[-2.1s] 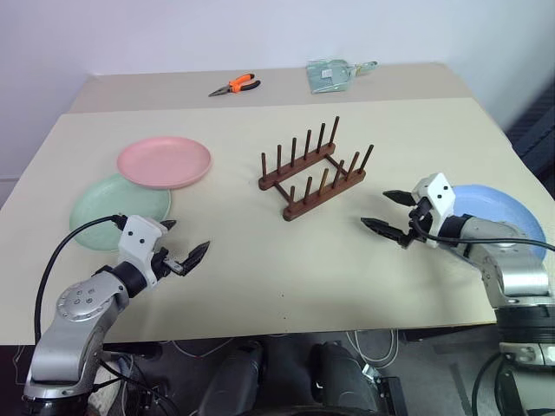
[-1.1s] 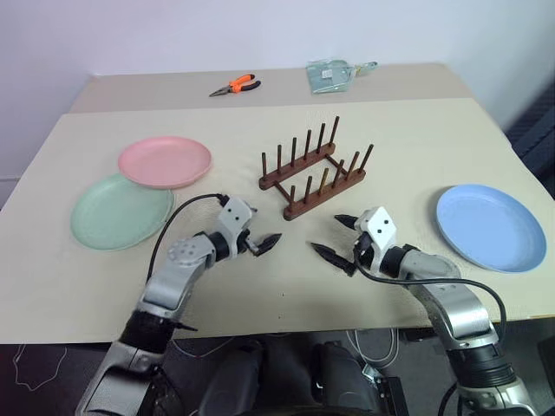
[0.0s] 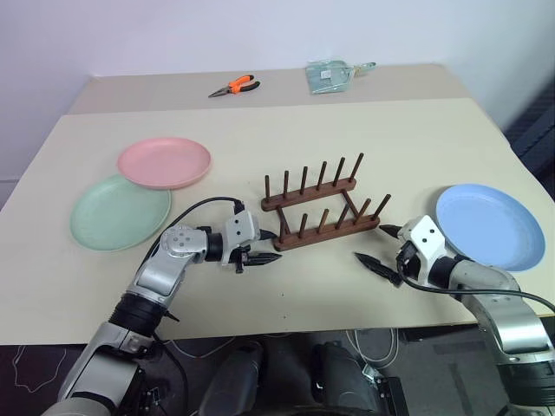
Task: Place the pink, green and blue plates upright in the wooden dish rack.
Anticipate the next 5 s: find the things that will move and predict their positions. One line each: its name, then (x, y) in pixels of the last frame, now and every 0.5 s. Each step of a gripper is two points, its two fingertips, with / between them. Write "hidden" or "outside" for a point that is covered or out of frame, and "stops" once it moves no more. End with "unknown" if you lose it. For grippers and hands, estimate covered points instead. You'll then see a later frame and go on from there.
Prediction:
wooden dish rack: (321, 207) (315, 206) (317, 192) (314, 179) stops
pink plate: (165, 162) (157, 166) (164, 165) (164, 165) (165, 162) (166, 159) (167, 156) (208, 103) (309, 83) (310, 87) (357, 86)
left gripper: (277, 236)/(282, 256) (257, 253)/(262, 268) (289, 231)/(293, 234) (272, 211)/(277, 212) (233, 201)/(237, 204) (186, 188)/(189, 191) (139, 175)/(141, 179) (162, 114)/(166, 120) (252, 81)/(255, 86) (196, 60)/(228, 44) (187, 134)/(215, 141)
right gripper: (354, 252)/(378, 226) (366, 250)/(375, 240) (347, 223)/(350, 220) (344, 208)/(349, 205) (335, 215)/(343, 203) (323, 221)/(338, 198) (312, 228)/(332, 193) (299, 187)/(323, 141) (285, 159)/(289, 131) (301, 148)/(297, 138) (345, 116)/(351, 111)

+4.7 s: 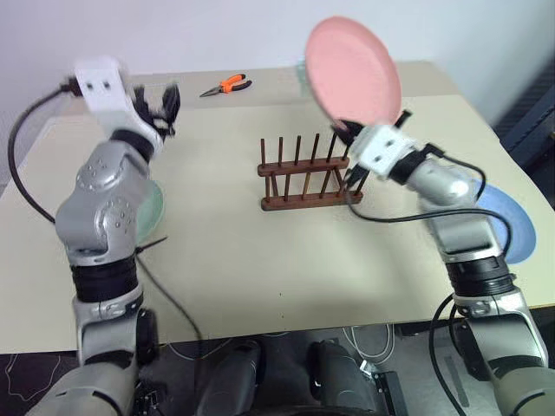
pink plate: (353, 77) (360, 91) (366, 112) (365, 135) (360, 143) (361, 144) (362, 144) (356, 143) (351, 142) stops
green plate: (113, 214) (115, 213) (115, 212) (114, 213) (113, 214) (117, 210) (174, 144) (251, 106) (279, 110) (288, 105) (302, 114)
blue plate: (482, 223) (483, 223) (484, 224) (484, 223) (482, 223) (482, 223) (482, 223) (476, 220) (472, 217) stops
left gripper: (140, 86)/(175, 83) (219, 166)/(242, 179) (251, 199)/(270, 220) (224, 189)/(250, 211) (150, 188)/(178, 202) (108, 221)/(119, 229) (130, 152)/(134, 158) (198, 96)/(201, 102) (126, 63)/(155, 58) (148, 135)/(183, 142) (220, 204)/(245, 223)
right gripper: (331, 127)/(338, 120) (354, 109)/(359, 105) (367, 108)/(371, 106) (382, 105)/(407, 93) (353, 145)/(386, 106) (295, 215)/(310, 169) (268, 222)/(278, 172) (271, 190)/(273, 156) (275, 170)/(274, 156) (281, 145)/(286, 140) (295, 130)/(301, 129)

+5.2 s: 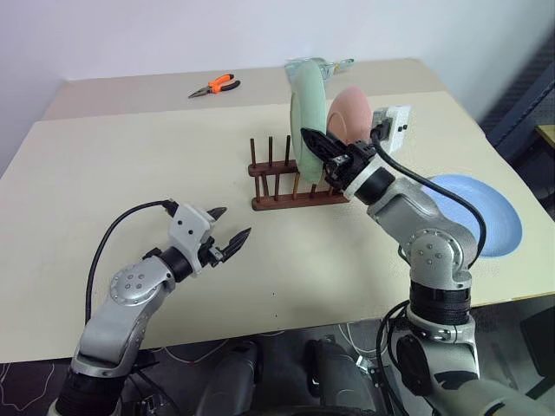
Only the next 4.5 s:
green plate: (308, 122) (309, 144) (317, 145) (313, 144) (310, 144) (305, 144) (305, 144) (305, 144) (307, 144) (312, 144)
blue plate: (471, 216) (473, 217) (479, 222) (477, 215) (455, 171) (334, 30) (259, 111) (264, 129) (268, 148) (270, 147)
left gripper: (227, 208)/(251, 228) (232, 209)/(257, 230) (240, 210)/(262, 232) (251, 210)/(271, 234) (240, 208)/(262, 231) (191, 189)/(217, 206) (186, 197)/(213, 213) (200, 204)/(226, 221) (206, 213)/(230, 231) (203, 218)/(228, 236)
right gripper: (301, 129)/(307, 128) (293, 141)/(323, 120) (387, 156)/(426, 122) (418, 221)/(439, 212) (429, 166)/(435, 160) (354, 0)/(364, 0) (251, 78)/(256, 76) (256, 92)/(261, 91) (293, 84)/(315, 79) (362, 99)/(388, 75)

